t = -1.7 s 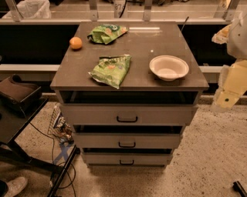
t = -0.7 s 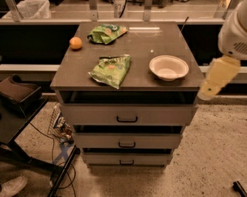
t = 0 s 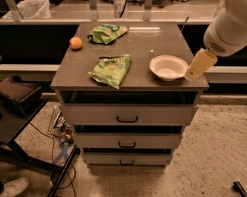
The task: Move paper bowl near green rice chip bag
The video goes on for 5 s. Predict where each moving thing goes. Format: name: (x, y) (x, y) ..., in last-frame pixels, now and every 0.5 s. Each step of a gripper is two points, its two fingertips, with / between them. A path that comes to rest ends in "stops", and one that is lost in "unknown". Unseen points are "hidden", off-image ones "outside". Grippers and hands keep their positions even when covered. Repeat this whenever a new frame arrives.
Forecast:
white paper bowl: (169, 68) (169, 68) (169, 68) (169, 68) (169, 68) (169, 68) (169, 68) (169, 68) (169, 68) (168, 65) (168, 61)
robot gripper: (188, 78)/(215, 25) (183, 73)/(215, 23) (187, 72)/(228, 21) (192, 73)/(236, 23) (188, 75)/(225, 24) (187, 76)/(223, 25) (184, 79)/(211, 24) (179, 83)/(197, 25) (174, 86)/(185, 30) (172, 75)/(176, 47) (172, 69)/(173, 54)

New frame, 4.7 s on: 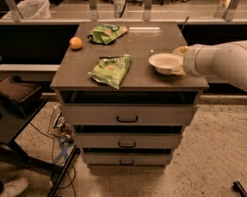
white paper bowl: (167, 63) (168, 60) (168, 57) (168, 50) (167, 34) (155, 27) (145, 20) (148, 13) (146, 13) (142, 17) (138, 21)
robot gripper: (172, 71)/(173, 53) (172, 68)/(173, 54) (172, 65)/(173, 55) (172, 58)/(173, 52) (171, 45)/(171, 38) (159, 37)/(159, 31) (150, 29)/(149, 24) (153, 23)/(152, 17) (151, 23)/(151, 17) (147, 26)/(147, 20) (143, 28)/(143, 23)

